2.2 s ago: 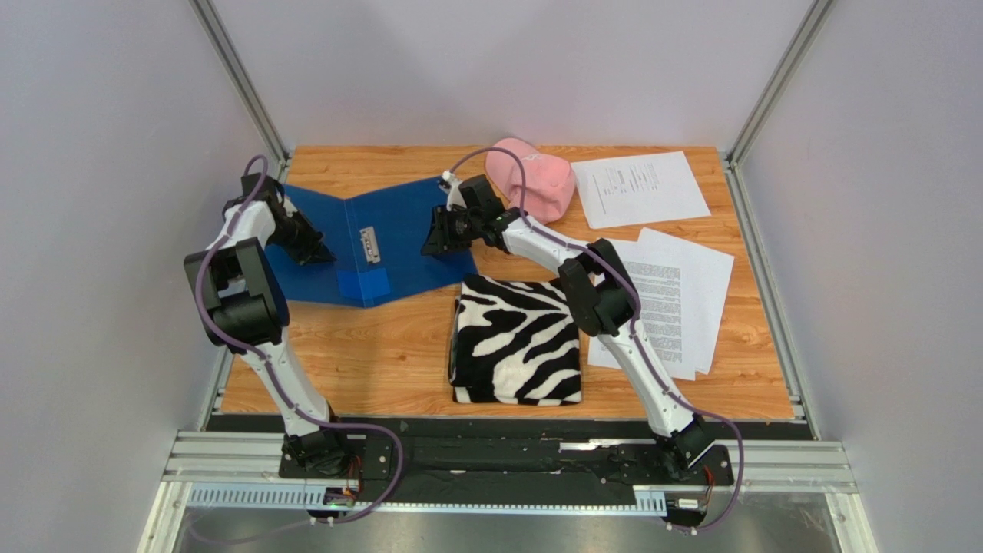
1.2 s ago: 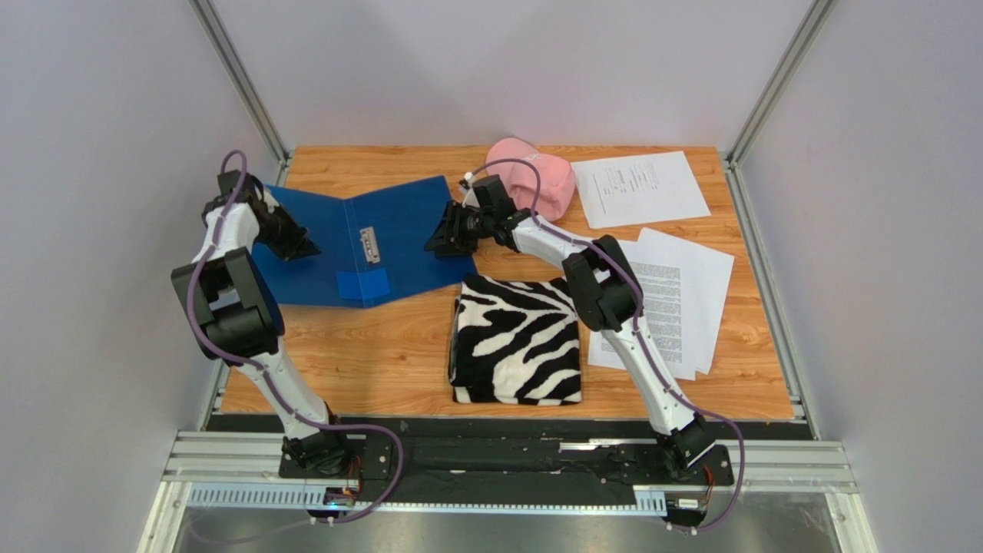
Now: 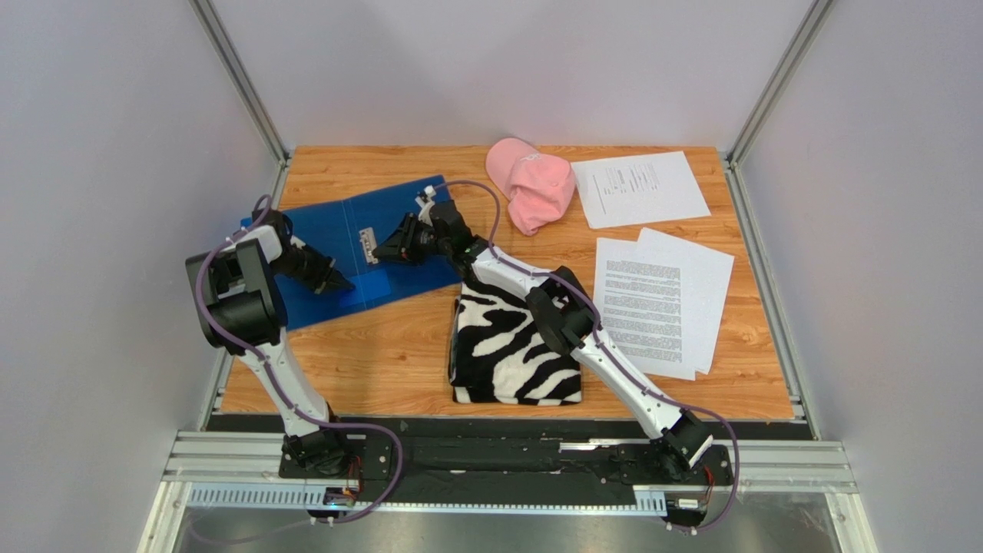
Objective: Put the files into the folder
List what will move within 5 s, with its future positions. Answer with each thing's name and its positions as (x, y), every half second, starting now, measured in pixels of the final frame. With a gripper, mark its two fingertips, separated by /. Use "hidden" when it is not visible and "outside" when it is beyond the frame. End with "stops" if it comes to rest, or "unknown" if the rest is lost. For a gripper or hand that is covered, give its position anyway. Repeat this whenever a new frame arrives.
robot's left gripper: (352, 285)/(352, 285) (353, 282)/(353, 282) (365, 217)/(366, 217) (364, 233)/(366, 232) (368, 233)/(370, 232) (370, 240)/(371, 240) (370, 242)/(370, 242) (371, 246)/(371, 246) (373, 249)/(373, 249) (377, 247)/(377, 247) (385, 263)/(385, 263)
robot's right gripper: (374, 252)/(378, 255) (377, 255)/(378, 256) (397, 267)/(399, 267) (414, 259)/(422, 259) (404, 261)/(420, 261) (386, 270)/(397, 271) stops

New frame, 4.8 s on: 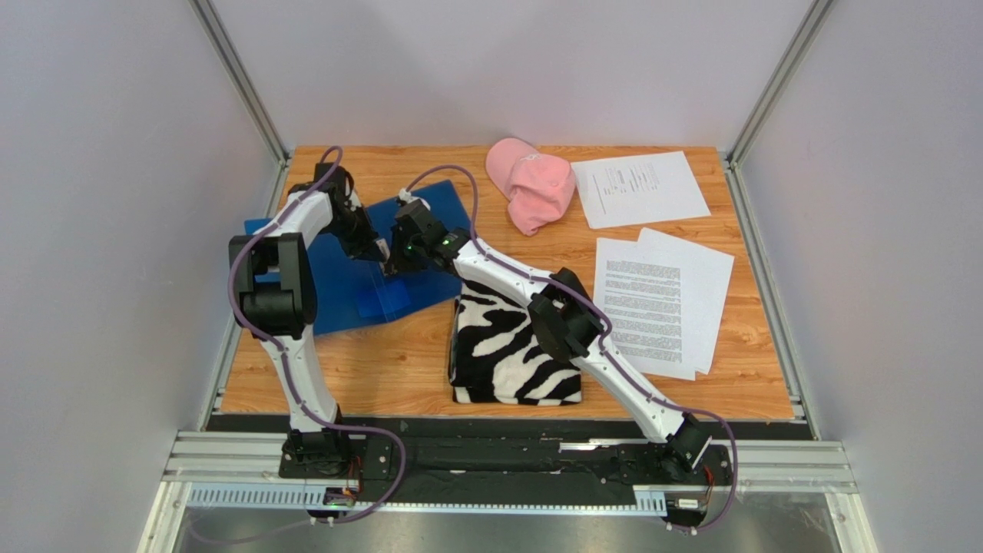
robot's left gripper: (385, 259)/(385, 259) (385, 268)/(385, 268) (387, 268)/(387, 268) (397, 259)/(397, 259) (405, 239)/(405, 239) (408, 249)/(408, 249) (410, 260)/(410, 260) (410, 261)/(410, 261) (410, 261)/(410, 261) (408, 264)/(408, 264) (320, 276)/(341, 260)
robot's right gripper: (392, 268)/(392, 268) (393, 269)/(396, 269) (413, 261)/(417, 262) (413, 257)/(414, 258) (447, 239)/(453, 240) (453, 259)/(457, 260) (450, 260)/(454, 261) (449, 260)/(453, 261) (449, 260)/(453, 261) (441, 261)/(448, 263) (418, 259)/(428, 264)

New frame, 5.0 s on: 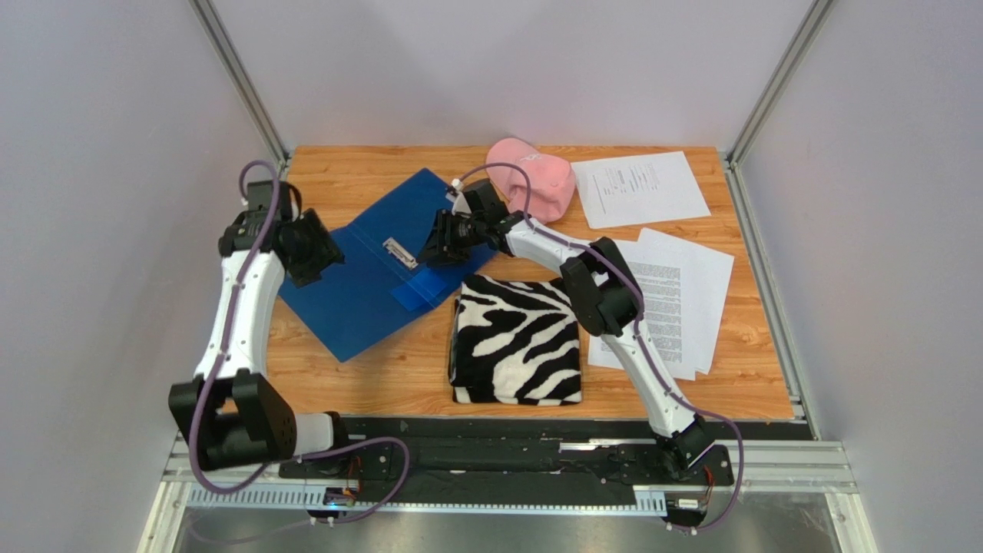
blue folder: (384, 264) (384, 264) (383, 264) (381, 261) (378, 261) (373, 264) (371, 271) (375, 289) (376, 298) stops
zebra-striped cloth: (516, 341) (516, 341) (516, 341) (516, 341) (516, 341) (516, 341) (516, 341) (524, 351) (528, 356) stops
robot's left gripper: (320, 276)/(341, 260) (293, 341)/(312, 305) (311, 328)/(321, 303) (314, 307)/(314, 307) (313, 312)/(313, 312) (310, 306)/(310, 306) (308, 311)/(308, 311) (311, 319)/(311, 319) stops
robot's right gripper: (418, 259)/(428, 264) (417, 260)/(427, 266) (412, 259)/(422, 265) (408, 265)/(411, 267) (404, 264)/(404, 265) (401, 271)/(401, 271) (401, 286)/(401, 286) (404, 306)/(404, 306) (401, 316)/(401, 316) (413, 312)/(413, 312) (413, 311)/(418, 312)

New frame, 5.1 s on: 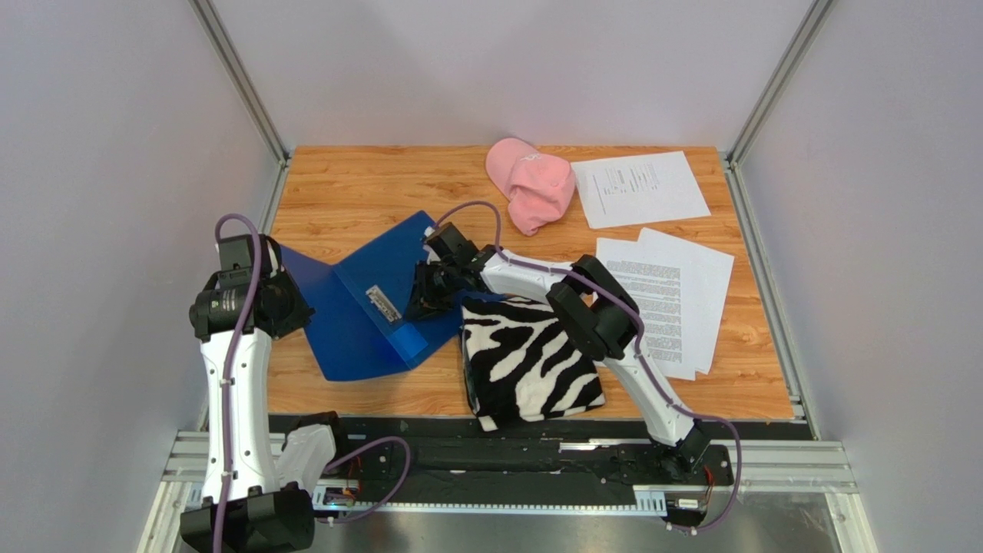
robot's left gripper: (305, 321)/(305, 321) (309, 323)/(309, 323) (307, 323)/(307, 323) (307, 323)/(307, 323) (305, 322)/(305, 322) (304, 323)/(304, 323) (307, 327)/(307, 327) (308, 325)/(308, 325) (310, 314)/(310, 314) (302, 313)/(302, 313) (286, 292)/(290, 291)
robot's right gripper: (405, 318)/(411, 319) (388, 321)/(395, 323) (393, 307)/(399, 309) (387, 316)/(391, 317) (391, 315)/(391, 315) (390, 323)/(390, 323) (402, 326)/(402, 326) (394, 306)/(394, 306) (363, 275)/(374, 277) (377, 249)/(395, 253) (423, 258)/(429, 259)

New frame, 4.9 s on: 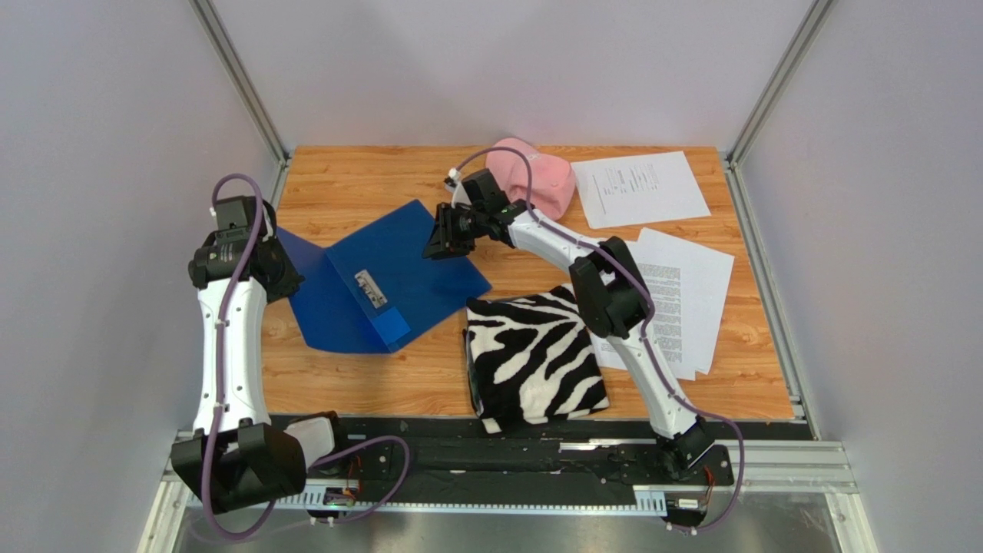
blue folder: (378, 281) (355, 298) (355, 298) (355, 298) (352, 292) (351, 288) stops
robot's left gripper: (288, 292)/(289, 291) (260, 255)/(270, 250) (385, 292)/(385, 292) (377, 292)/(377, 292) (359, 280)/(359, 280) (356, 267)/(356, 267) (343, 277)/(343, 277) (366, 291)/(366, 291) (365, 275)/(367, 271) (358, 258)/(361, 249) (347, 236)/(363, 214)

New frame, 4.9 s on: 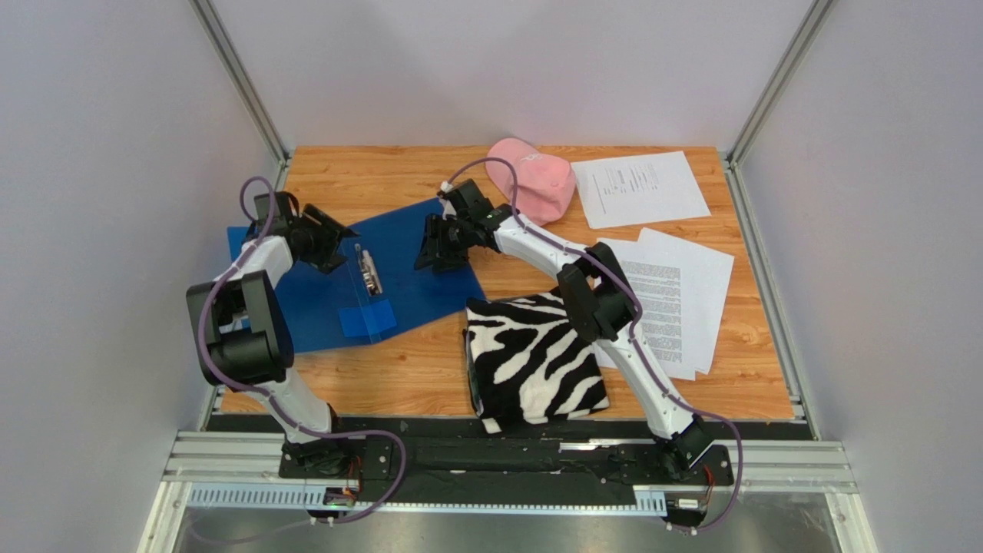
robot's left gripper: (347, 257)/(358, 234) (417, 216)/(442, 206) (557, 245)/(580, 247) (543, 246)/(567, 252) (534, 233)/(559, 239) (527, 234)/(551, 240) (516, 233)/(542, 234) (539, 231)/(559, 215) (540, 237)/(560, 221) (543, 232)/(563, 216) (551, 219)/(570, 201)
robot's right gripper: (417, 267)/(434, 270) (494, 213)/(526, 219) (633, 262)/(661, 283) (584, 205)/(604, 216) (588, 222)/(605, 218) (592, 222)/(596, 220) (595, 221)/(595, 221) (598, 213)/(600, 212) (588, 229)/(602, 226) stops

